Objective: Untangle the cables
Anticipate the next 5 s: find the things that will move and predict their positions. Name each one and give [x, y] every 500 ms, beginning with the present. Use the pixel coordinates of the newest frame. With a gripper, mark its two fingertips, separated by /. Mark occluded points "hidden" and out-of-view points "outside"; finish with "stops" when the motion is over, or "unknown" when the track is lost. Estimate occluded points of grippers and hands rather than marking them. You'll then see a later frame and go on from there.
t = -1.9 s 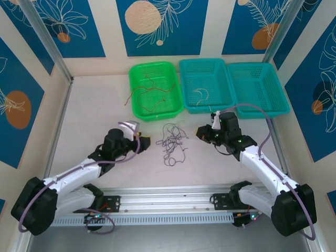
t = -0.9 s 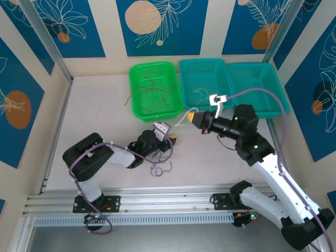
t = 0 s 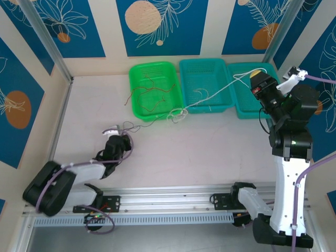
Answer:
white cable: [214, 94] [218, 105] [219, 115] [205, 123] [196, 142] [192, 157] stops
white cable: [177, 115] [183, 135] [188, 151] [185, 149] [181, 152] [178, 154] [177, 152] [176, 151] [175, 150] stops
black cable: [148, 124] [156, 133] [163, 140] [168, 144] [171, 150] [171, 155] [171, 152] stops
black cable: [127, 129] [125, 132] [128, 135] [146, 141] [151, 146] [149, 149] [149, 145] [155, 141] [161, 138] [167, 134] [165, 134]
black cable: [121, 144] [116, 149] [116, 153] [137, 154] [137, 155] [133, 153] [134, 152] [142, 153] [150, 153] [158, 153] [157, 158]
robot's left gripper: [124, 136]/[125, 135] [104, 143]/[105, 143] [108, 131]/[122, 128] [140, 122]/[154, 129] [140, 138]/[153, 146] [145, 138]/[157, 146] [145, 137]/[158, 146] [147, 137]/[159, 148] [146, 130]/[157, 145] [167, 143]/[177, 157] [177, 144]/[188, 153]
robot's right gripper: [255, 72]/[255, 72] [258, 84]/[259, 84] [229, 103]/[229, 103] [219, 107]/[219, 107] [172, 136]/[179, 137] [154, 145]/[162, 140] [155, 140]/[156, 140] [175, 118]/[175, 118] [160, 141]/[168, 139] [196, 145]/[209, 149] [202, 156]/[202, 156]

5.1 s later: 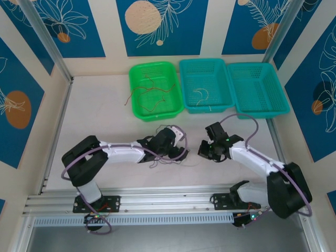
white cable: [191, 157] [183, 150] [182, 150] [181, 151] [207, 135] [233, 118] [227, 101] [215, 64] [207, 69] [204, 97] [204, 97]
white cable: [172, 150] [169, 148] [169, 148] [168, 148] [161, 147] [154, 146] [152, 149] stops
black cable: [169, 153] [163, 151] [165, 151] [164, 151] [155, 150] [146, 149] [141, 151] stops
black cable: [164, 134] [160, 139] [160, 139] [163, 138] [156, 136] [148, 134] [144, 134] stops
black cable: [157, 159] [150, 159] [149, 159] [148, 159] [138, 159] [128, 160] [123, 159] stops
robot's left gripper: [176, 144]/[186, 152] [170, 146]/[173, 148] [173, 147]/[174, 148] [172, 148]/[173, 148] [161, 142]/[162, 142] [140, 146]/[145, 147] [137, 140]/[150, 144] [140, 128]/[153, 137] [125, 134]/[141, 135] [118, 141]/[136, 138] [127, 143]/[136, 139]
robot's right gripper: [201, 153]/[201, 154] [202, 136]/[210, 139] [182, 145]/[191, 150] [184, 150]/[184, 150] [225, 130]/[225, 130] [256, 115]/[256, 115] [251, 97]/[251, 97] [241, 36]/[241, 36] [223, 53]/[223, 53] [207, 67]/[214, 75] [169, 128]/[179, 127]

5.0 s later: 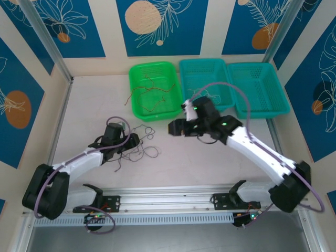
white cable: [152, 151] [153, 154] [153, 156] [158, 154] [172, 146] [197, 138] [212, 123] [204, 112] [218, 106] [242, 99] [221, 74]
black cable: [141, 153] [142, 156] [142, 157] [143, 156] [150, 151] [156, 147] [156, 147] [156, 146] [155, 146] [147, 153] [150, 153]
black cable: [143, 133] [144, 134] [144, 134] [142, 134] [139, 133] [132, 130] [126, 129] stops
robot's left gripper: [128, 142]/[137, 139] [138, 146]/[138, 146] [138, 146]/[138, 146] [139, 146]/[139, 146] [134, 146]/[134, 146] [123, 145]/[123, 145] [122, 134]/[133, 132] [161, 137]/[170, 141] [158, 145]/[158, 145] [150, 146]/[158, 147] [142, 130]/[156, 136]
robot's right gripper: [169, 129]/[178, 129] [163, 148]/[169, 147] [160, 154]/[166, 151] [157, 154]/[160, 151] [178, 145]/[178, 145] [226, 132]/[226, 132] [224, 125]/[224, 125] [211, 111]/[211, 111] [236, 108]/[237, 108] [249, 99]/[249, 99] [233, 63]/[233, 63]

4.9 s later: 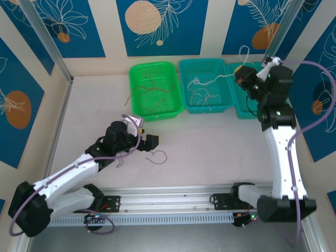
white cable: [226, 71] [202, 85] [200, 97] stops
black cable: [150, 153] [150, 153] [150, 153] [150, 153] [151, 152] [154, 145] [158, 138] [186, 128] [219, 118] [226, 97] [238, 81]
black cable: [125, 129] [125, 129] [125, 129] [125, 129] [125, 129] [124, 130] [124, 130] [120, 132] [116, 133] stops
robot's left gripper: [144, 131]/[159, 137] [129, 132]/[146, 135] [118, 137]/[135, 136] [115, 137]/[131, 134] [115, 139]/[132, 136] [121, 142]/[137, 138] [132, 142]/[132, 142] [123, 147]/[123, 147] [115, 141]/[129, 137] [121, 127]/[136, 125] [123, 129]/[137, 128]
robot's right gripper: [238, 69]/[238, 69] [211, 66]/[215, 70] [201, 78]/[211, 85] [158, 139]/[169, 135] [152, 159]/[160, 152] [158, 154]/[158, 154] [164, 135]/[164, 135] [218, 109]/[219, 109] [226, 106]/[227, 106] [232, 83]/[232, 83] [261, 39]/[261, 39]

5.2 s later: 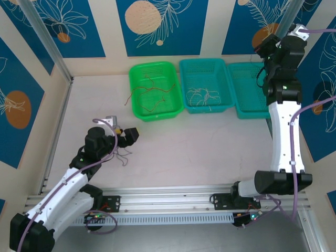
black cable: [247, 79] [245, 98] [244, 101] [243, 109] [242, 114] [243, 109] [245, 108] [252, 100] stops
black cable: [116, 133] [116, 133] [116, 133] [116, 133] [116, 133] [116, 133] [116, 133] [116, 133] [116, 133] [121, 137] [127, 142]
robot's left gripper: [123, 130]/[137, 128] [123, 132]/[137, 131] [120, 133]/[135, 131] [104, 137]/[123, 132] [103, 139]/[121, 133] [110, 139]/[127, 135] [112, 138]/[129, 134] [114, 136]/[131, 133] [111, 138]/[128, 135] [105, 144]/[123, 138] [131, 141]/[132, 141]
robot's right gripper: [272, 36]/[273, 37] [252, 80]/[252, 81] [243, 89]/[249, 99] [244, 76]/[253, 90] [237, 98]/[247, 112] [235, 119]/[244, 130] [242, 117]/[242, 117] [259, 79]/[259, 80] [245, 81]/[253, 96] [185, 112]/[198, 114] [152, 146]/[165, 143]

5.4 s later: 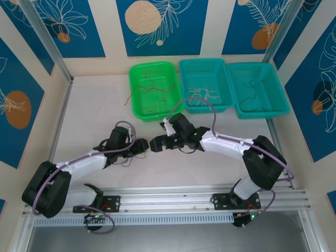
black cable: [132, 145] [135, 146] [137, 147] [144, 148] [174, 139] [191, 131] [200, 133] [196, 132] [191, 131] [230, 121] [253, 114]
black cable: [128, 157] [128, 156] [128, 155] [132, 147] [143, 141] [141, 141] [179, 141] [178, 142] [176, 143] [161, 140] [152, 138]
robot's left gripper: [141, 148]/[148, 145] [122, 138]/[135, 135] [134, 145]/[134, 144] [127, 146]/[127, 146] [114, 146]/[114, 146] [107, 145]/[111, 144] [129, 126]/[142, 128] [172, 146]/[179, 159] [183, 146]/[185, 150] [146, 133]/[146, 133] [129, 139]/[135, 138]
robot's right gripper: [151, 147]/[164, 143] [142, 160]/[156, 154] [146, 152]/[146, 152] [163, 147]/[163, 147] [203, 125]/[203, 125] [220, 117]/[220, 117] [207, 116]/[207, 116] [204, 116]/[205, 116] [203, 116]/[203, 116] [242, 106]/[242, 106] [261, 87]/[261, 87]

